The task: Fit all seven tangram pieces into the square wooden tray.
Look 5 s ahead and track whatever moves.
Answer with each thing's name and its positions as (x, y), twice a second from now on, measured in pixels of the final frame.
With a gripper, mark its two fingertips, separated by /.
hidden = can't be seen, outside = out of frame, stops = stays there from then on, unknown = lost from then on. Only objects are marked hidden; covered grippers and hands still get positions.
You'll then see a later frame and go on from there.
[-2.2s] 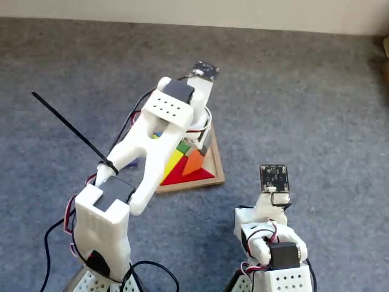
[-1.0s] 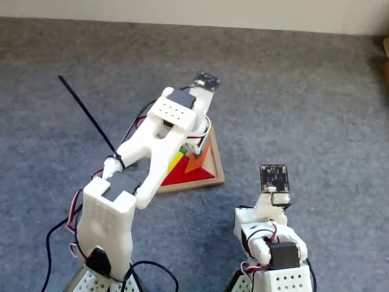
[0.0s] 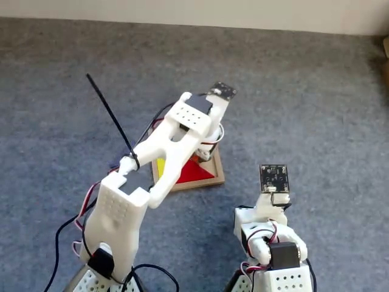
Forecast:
purple triangle piece: (127, 157) (127, 157) (127, 157) (127, 157) (127, 157) (127, 157) (125, 158) (129, 156) (150, 150) (181, 146) (212, 142)
left gripper: (194, 153)/(204, 162) (202, 151)/(210, 161) (184, 146)/(196, 157) (129, 137)/(150, 148) (120, 150)/(146, 160) (111, 162)/(143, 172) (113, 156)/(137, 169) (125, 151)/(141, 163) (148, 142)/(165, 150) (172, 139)/(190, 138) (196, 135)/(215, 126)

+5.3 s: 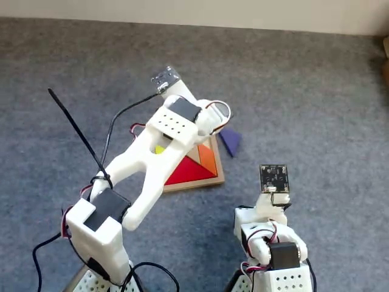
left gripper: (211, 133)/(230, 119) (135, 138)/(153, 126) (75, 146)/(93, 136) (76, 167)/(95, 158) (79, 186)/(99, 178) (86, 194)/(105, 186) (93, 202)/(112, 195) (99, 202)/(116, 197) (104, 200)/(120, 197) (109, 198)/(125, 197) (109, 198)/(125, 197)
right gripper: (244, 213)/(252, 213) (242, 214)/(250, 213) (239, 214)/(247, 214) (239, 214)/(247, 214) (239, 214)/(247, 214) (239, 214)/(247, 214) (239, 214)/(247, 214) (249, 199)/(256, 199) (261, 181)/(267, 181) (274, 162)/(278, 163) (268, 163)/(278, 163)

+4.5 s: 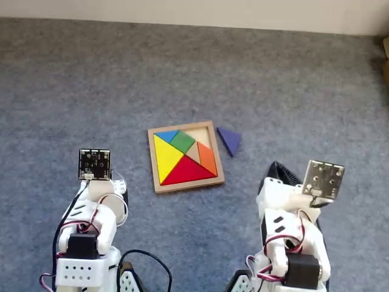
purple triangle piece: (230, 139) (230, 139) (230, 139) (230, 139) (230, 139) (230, 139) (230, 139) (231, 143) (232, 147) stops
right gripper: (274, 162)/(278, 163) (268, 163)/(278, 163) (263, 164)/(278, 162) (255, 158)/(277, 155) (229, 148)/(252, 141) (222, 145)/(245, 137) (223, 145)/(242, 137) (223, 147)/(242, 140) (223, 149)/(241, 143) (225, 150)/(243, 145) (226, 147)/(243, 142)

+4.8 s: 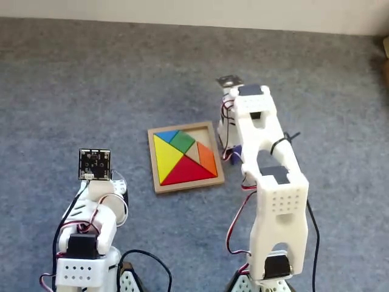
purple triangle piece: (235, 148) (232, 142) (220, 137) (205, 133) (203, 134) (201, 135) (201, 135) hidden (201, 135) stops
right gripper: (227, 150)/(244, 145) (223, 144)/(241, 138) (212, 141)/(229, 132) (199, 140)/(215, 129) (200, 141)/(218, 130) (202, 142)/(222, 131) (214, 172)/(237, 161) (228, 205)/(251, 193) (240, 225)/(263, 214) (243, 244)/(266, 233) (239, 248)/(260, 239)

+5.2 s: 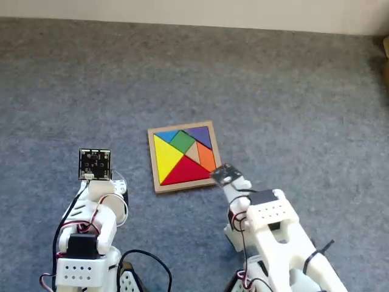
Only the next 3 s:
left gripper: (109, 198)/(120, 197) (109, 204)/(120, 203) (109, 210)/(119, 210) stops
right gripper: (238, 250)/(258, 242) (242, 239)/(256, 234) (245, 228)/(253, 227) (246, 221)/(254, 220) stops

